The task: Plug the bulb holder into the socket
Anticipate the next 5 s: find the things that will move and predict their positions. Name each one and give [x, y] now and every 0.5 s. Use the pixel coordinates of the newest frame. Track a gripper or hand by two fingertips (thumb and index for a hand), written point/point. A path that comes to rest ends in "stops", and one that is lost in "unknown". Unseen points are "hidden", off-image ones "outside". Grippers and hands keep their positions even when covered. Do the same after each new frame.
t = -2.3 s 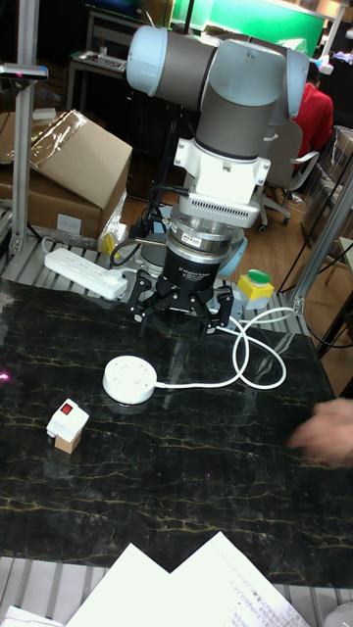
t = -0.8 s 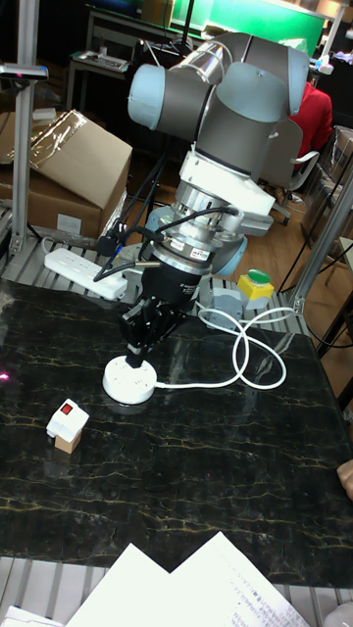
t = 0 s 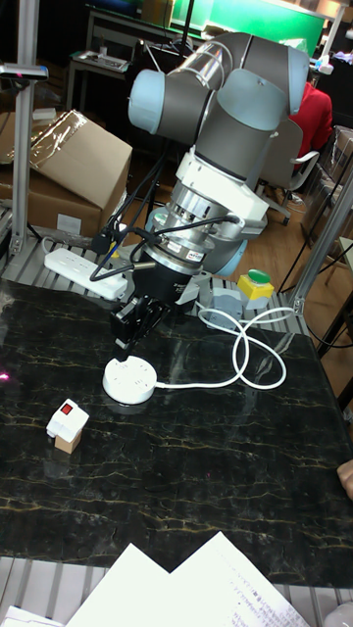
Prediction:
black two-finger gripper: [120, 360]/[128, 343] [118, 359]/[126, 342] [115, 357]/[124, 340] [113, 355]/[122, 339] [102, 360]/[114, 344] [91, 364]/[105, 349] [80, 377]/[95, 360] [71, 400]/[87, 379] [73, 406]/[89, 384] [73, 402]/[89, 381] [68, 409]/[84, 387]

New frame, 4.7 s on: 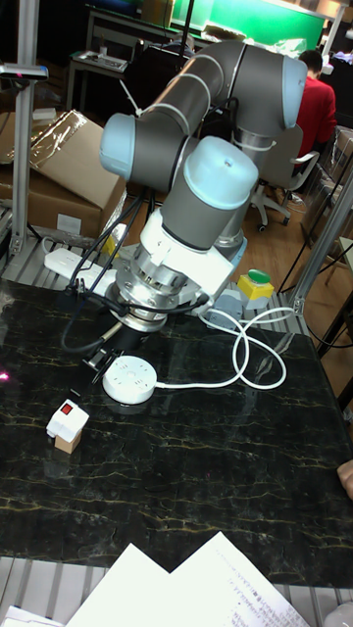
white bulb holder with red switch: [67, 421] [67, 421] [67, 421] [67, 421] [67, 421] [67, 421] [67, 422] [67, 423] [74, 420] [101, 389] [116, 377]
round white power socket: [130, 380] [130, 380] [130, 380] [130, 380] [130, 380] [130, 380] [130, 380] [130, 380] [130, 380] [130, 380] [136, 394]
black two-finger gripper: [72, 401]/[88, 380] [66, 414]/[81, 392] [59, 426]/[74, 403] [57, 433]/[73, 408] [53, 434]/[70, 410] [54, 435]/[70, 411] [56, 436]/[70, 413] [58, 437]/[70, 416] [64, 433]/[77, 414] [87, 402]/[105, 388] [101, 389]/[122, 378]
human hand: [351, 500]/[343, 485] [351, 500]/[343, 485] [351, 500]/[343, 485] [351, 500]/[343, 485] [351, 500]/[343, 485] [351, 500]/[343, 485] [351, 500]/[343, 485] [351, 500]/[343, 485] [341, 488]/[331, 473] [286, 432]/[270, 414] [266, 420]/[249, 404]

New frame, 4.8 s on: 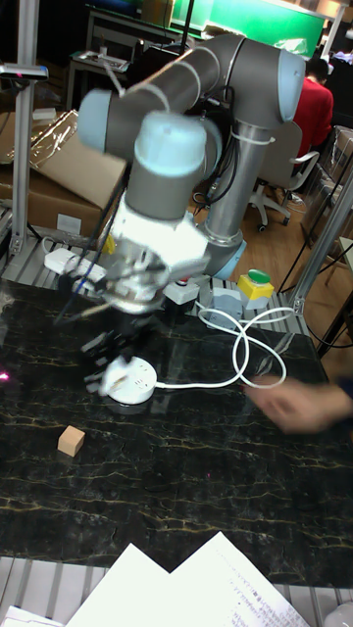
white bulb holder with red switch: [112, 376] [122, 377] [132, 378] [141, 380] [146, 382] [151, 374] [156, 366] [163, 366] [173, 378] [182, 390] [187, 407]
round white power socket: [130, 380] [145, 415] [161, 451] [172, 473] [177, 478] [182, 490] [187, 503] [190, 500] [188, 474] [187, 449] [167, 437]
black two-finger gripper: [97, 390]/[117, 378] [107, 388]/[129, 379] [118, 387]/[142, 379] [126, 388]/[151, 382] [132, 391]/[158, 385] [137, 384]/[163, 377] [143, 376]/[167, 370] [150, 376]/[175, 371] [159, 387]/[186, 384] [167, 399]/[197, 398] [172, 415]/[202, 415]
human hand: [264, 409]/[245, 390] [270, 436]/[255, 424] [277, 463]/[264, 458] [285, 480]/[274, 480] [294, 482]/[282, 481] [293, 474]/[282, 474] [293, 467]/[282, 467] [290, 456]/[280, 456] [286, 439]/[276, 437] [281, 421]/[272, 418] [271, 424]/[262, 420]

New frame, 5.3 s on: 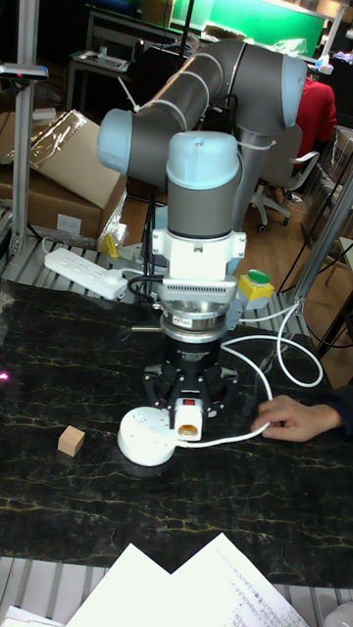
white bulb holder with red switch: [188, 419] [188, 410] [187, 399] [182, 398] [175, 400] [171, 399] [167, 397] [163, 395] [162, 396] stops
round white power socket: [147, 436] [152, 436] [157, 437] [157, 437] [154, 435] [153, 436] stops
black two-finger gripper: [172, 426]/[204, 426] [173, 418]/[200, 413] [174, 408]/[196, 397] [168, 407]/[190, 396] [160, 408]/[184, 398] [156, 406]/[181, 400] [153, 403]/[179, 401] [150, 400]/[176, 403] [149, 400]/[175, 404] [148, 402]/[175, 405] [148, 403]/[174, 407]
human hand: [263, 433]/[253, 429] [262, 427]/[252, 422] [262, 420]/[251, 413] [243, 404]/[232, 399] [220, 386]/[209, 385] [214, 383]/[204, 382] [213, 383]/[204, 382] stops

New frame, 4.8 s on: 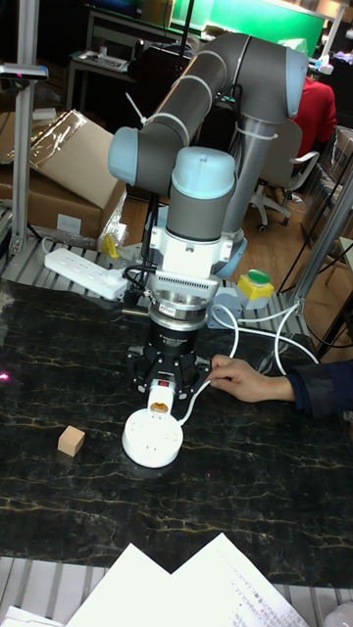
white bulb holder with red switch: [161, 398] [160, 399] [160, 400] [159, 401] [159, 402] [159, 402] [158, 405] [156, 407] [154, 409] stops
round white power socket: [152, 438] [153, 439] [153, 440] [153, 441] [153, 441] [153, 441] [151, 443] [149, 444] stops
black two-finger gripper: [148, 402]/[174, 406] [147, 403]/[174, 407] [146, 405]/[173, 408] [146, 406]/[173, 409] [146, 406]/[173, 410] [146, 407]/[173, 410] [144, 409]/[171, 413] [142, 411]/[169, 416] [141, 413]/[167, 417] [142, 412]/[163, 413] [144, 410]/[160, 408]

